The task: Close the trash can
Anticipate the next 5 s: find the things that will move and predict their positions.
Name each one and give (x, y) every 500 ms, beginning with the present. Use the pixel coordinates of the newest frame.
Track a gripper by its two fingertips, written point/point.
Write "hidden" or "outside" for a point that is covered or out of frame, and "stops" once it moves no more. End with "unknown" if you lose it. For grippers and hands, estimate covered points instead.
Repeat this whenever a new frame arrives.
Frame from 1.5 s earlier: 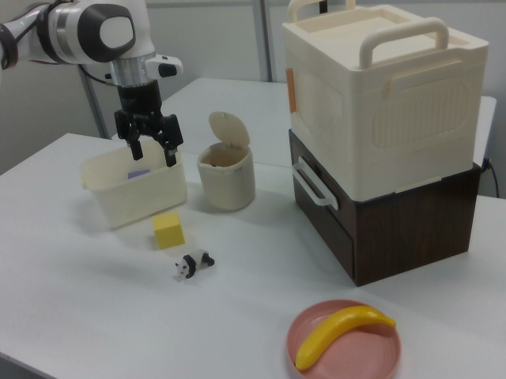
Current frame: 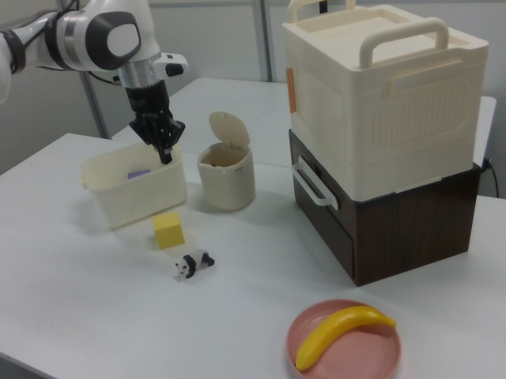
cream trash can lid: (229, 130) (229, 130) (229, 130) (229, 130) (228, 139) (227, 147) (226, 152) stops
black robot gripper: (164, 163)/(168, 162) (193, 139)/(197, 137) (215, 119)/(218, 117) (223, 108)/(227, 105) (218, 129)/(222, 127) (213, 151)/(217, 150) (212, 161)/(216, 159) (213, 159)/(216, 157) (213, 157)/(217, 155) (207, 155)/(211, 152) (201, 152)/(205, 150)

